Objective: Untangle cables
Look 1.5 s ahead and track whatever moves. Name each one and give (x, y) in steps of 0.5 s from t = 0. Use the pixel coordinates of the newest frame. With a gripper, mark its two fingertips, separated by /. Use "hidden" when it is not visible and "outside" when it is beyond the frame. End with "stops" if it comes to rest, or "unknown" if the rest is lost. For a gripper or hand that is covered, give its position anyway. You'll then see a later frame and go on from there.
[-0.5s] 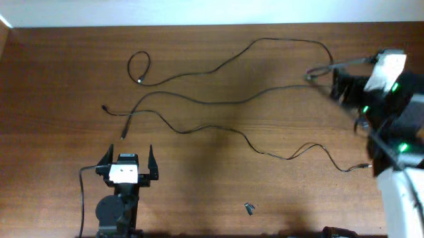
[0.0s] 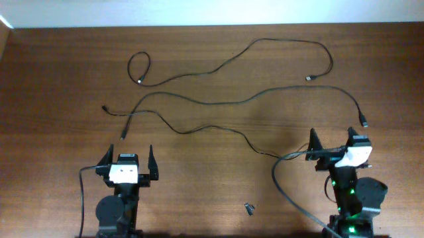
robot's right gripper: (313, 130)/(348, 129) (307, 143)/(342, 142) stops

